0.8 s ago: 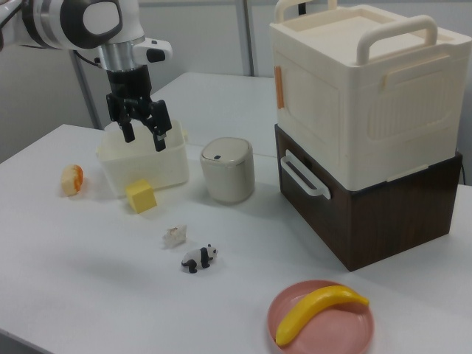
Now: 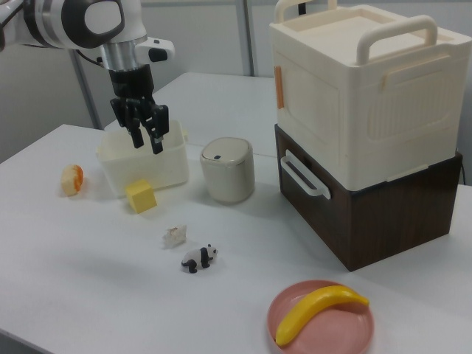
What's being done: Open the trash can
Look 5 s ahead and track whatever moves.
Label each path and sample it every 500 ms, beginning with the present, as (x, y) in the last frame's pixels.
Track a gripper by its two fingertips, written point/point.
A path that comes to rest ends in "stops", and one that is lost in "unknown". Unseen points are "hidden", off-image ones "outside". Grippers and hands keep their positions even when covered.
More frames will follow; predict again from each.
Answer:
black robot gripper: (139, 147)/(157, 153) (152, 145)/(163, 148) (165, 143)/(169, 144) (184, 145)/(188, 146) (204, 148)/(207, 148) (217, 152)/(220, 153) (210, 150)/(213, 150) (194, 140)/(197, 140) (174, 135)/(184, 136) (150, 134)/(174, 138) (144, 133)/(173, 138)

